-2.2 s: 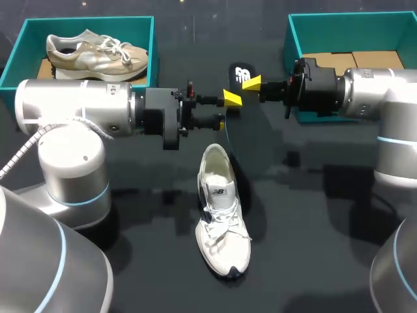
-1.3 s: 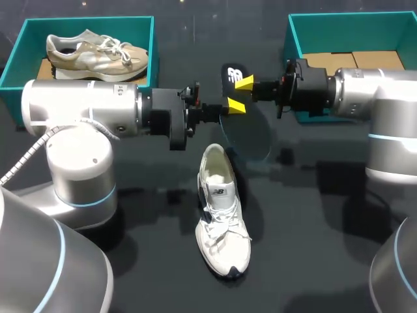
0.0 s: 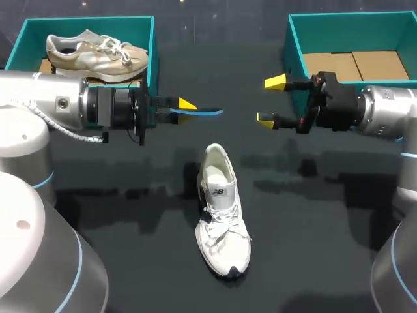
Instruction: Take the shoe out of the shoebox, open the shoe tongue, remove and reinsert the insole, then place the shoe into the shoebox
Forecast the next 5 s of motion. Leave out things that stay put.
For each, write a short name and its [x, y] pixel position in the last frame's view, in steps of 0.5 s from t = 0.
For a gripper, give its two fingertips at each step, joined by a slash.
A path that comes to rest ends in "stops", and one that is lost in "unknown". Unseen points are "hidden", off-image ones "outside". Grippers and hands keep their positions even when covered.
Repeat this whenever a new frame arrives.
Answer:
black and blue insole: [196, 112] [200, 102] [201, 85] [198, 74] [199, 78] [203, 92] [208, 101] [211, 104] [214, 106] stops
robot's left gripper: [196, 111]/[196, 114] [197, 109]/[197, 112] [202, 87]/[202, 89] [199, 76]/[199, 77] [199, 76]/[200, 76] [205, 86]/[205, 85] [209, 94]/[209, 92] [213, 94]/[213, 92] stops
robot's right gripper: [264, 86]/[257, 115] [264, 86]/[257, 115] [264, 86]/[257, 115] [264, 86]/[257, 115] [264, 86]/[257, 115] [264, 86]/[257, 115] [264, 87]/[258, 115] [266, 80]/[268, 110] [259, 71]/[270, 104] [237, 45]/[261, 79] [216, 34]/[252, 62]

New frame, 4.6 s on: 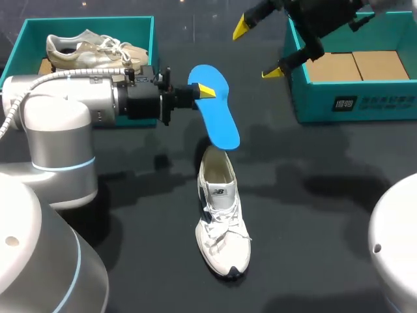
robot's right gripper: [232, 40]/[259, 73] [213, 34]/[251, 61] [204, 35]/[247, 53] [187, 45]/[233, 54] [180, 49]/[226, 55] [177, 51]/[223, 58] [189, 53]/[233, 64] [203, 50]/[244, 67] [219, 52]/[255, 73] [234, 61]/[262, 88] [245, 76]/[263, 106]

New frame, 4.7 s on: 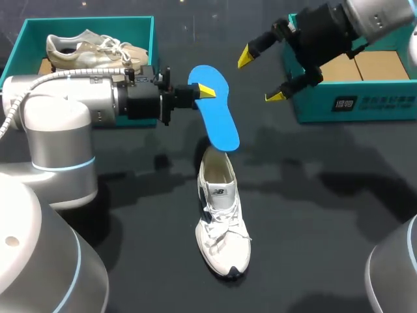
black and blue insole: [214, 107] [214, 107] [214, 107] [214, 107] [214, 105] [203, 82] [197, 72] [190, 57] [188, 60] [192, 66] [196, 73]
robot's left gripper: [214, 96]/[214, 95] [214, 96]/[214, 95] [214, 96]/[214, 95] [214, 96]/[214, 95] [214, 94]/[214, 92] [205, 74]/[205, 73] [202, 74]/[202, 75] [191, 63]/[192, 65] [192, 69]/[192, 71] [192, 70]/[192, 73] [195, 73]/[195, 76]
robot's right gripper: [239, 67]/[263, 96] [247, 77]/[260, 108] [249, 81]/[254, 114] stops

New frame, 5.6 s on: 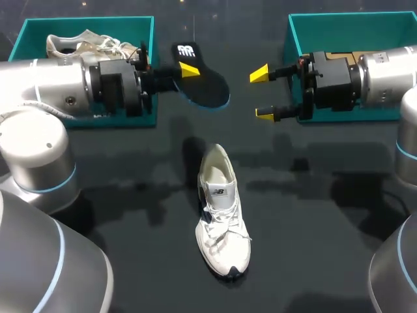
black and blue insole: [200, 78] [207, 86] [210, 88] [213, 89] [216, 89] [216, 91] [224, 92] [229, 93] [238, 95] [242, 95] [238, 95]
robot's left gripper: [199, 75]/[199, 78] [207, 85]/[206, 87] [210, 87]/[209, 89] [215, 86]/[215, 88] [217, 87]/[216, 88] [217, 88]/[217, 90] [208, 80]/[206, 97] [193, 74]/[190, 104] [183, 86]/[178, 121] [172, 92]/[164, 132] [163, 113]/[156, 154]
robot's right gripper: [250, 81]/[255, 111] [242, 83]/[248, 111] [225, 87]/[232, 112] [216, 97]/[219, 110] [211, 98]/[214, 109] [212, 101]/[213, 103] [218, 102]/[218, 103] [226, 103]/[226, 104] [232, 104]/[232, 105] [241, 108]/[241, 109] [234, 112]/[234, 113]

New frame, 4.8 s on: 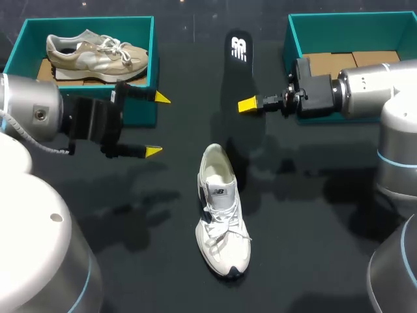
black and blue insole: [240, 94] [234, 98] [233, 102] [229, 104] [226, 106] [222, 112] [220, 115] stops
robot's left gripper: [167, 105]/[160, 146] [163, 114]/[157, 154] [162, 130]/[157, 164] [163, 132]/[157, 164] [161, 141]/[158, 169] [171, 147]/[169, 177] [176, 151]/[171, 179] [186, 158]/[181, 186] [189, 159]/[184, 187] stops
robot's right gripper: [238, 108]/[238, 109] [230, 113]/[230, 113] [228, 120]/[228, 120] [227, 120]/[227, 120] [221, 126]/[221, 126] [218, 131]/[218, 131] [216, 133]/[216, 134] [210, 133]/[211, 133] stops

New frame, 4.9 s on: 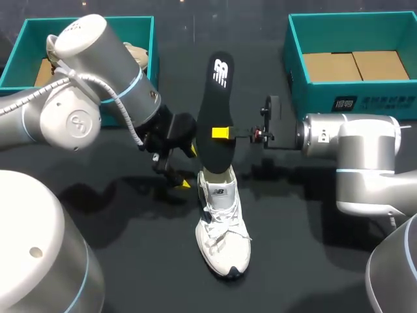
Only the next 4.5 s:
black and blue insole: [216, 115] [217, 115] [215, 113] [217, 111] [217, 109] [218, 110] [220, 113] [221, 118] [220, 123] [218, 129]
robot's right gripper: [212, 133]/[212, 133] [212, 134]/[212, 134] [210, 133]/[210, 133] [211, 131]/[211, 131] [211, 130]/[211, 130] [211, 132]/[211, 131] [213, 134]/[213, 134] [214, 139]/[214, 139] [215, 146]/[214, 145] [213, 153]/[213, 153]

